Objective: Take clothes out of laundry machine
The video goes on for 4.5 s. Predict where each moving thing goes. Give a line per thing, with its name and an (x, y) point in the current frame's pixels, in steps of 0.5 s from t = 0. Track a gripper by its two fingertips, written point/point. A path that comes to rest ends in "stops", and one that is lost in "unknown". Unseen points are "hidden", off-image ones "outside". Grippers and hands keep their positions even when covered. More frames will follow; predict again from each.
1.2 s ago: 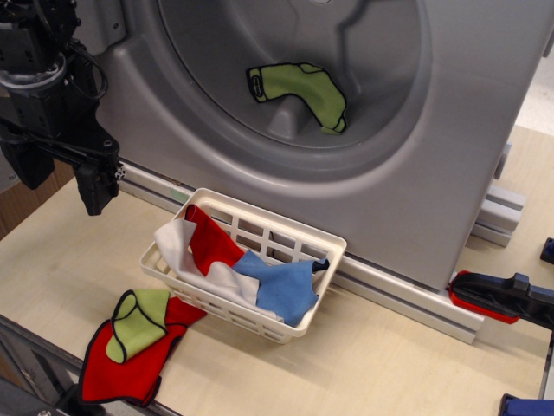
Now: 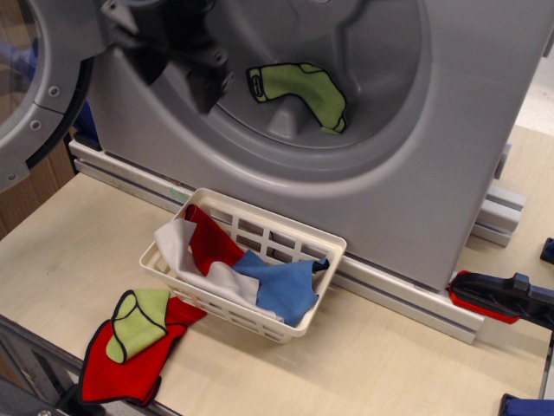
green sock with black trim: (304, 88) (304, 88) (304, 88) (307, 94) (310, 100) (283, 120) (238, 151) (256, 220) (261, 257) (249, 258)
black robot gripper: (149, 83)/(204, 113) (225, 72)/(274, 99) (259, 64)/(306, 90) (272, 75)/(304, 92) (285, 85)/(302, 94) (261, 104)/(272, 110) (212, 128)/(223, 134) (232, 200)/(244, 206) (232, 240)/(251, 248) (193, 233)/(240, 254)

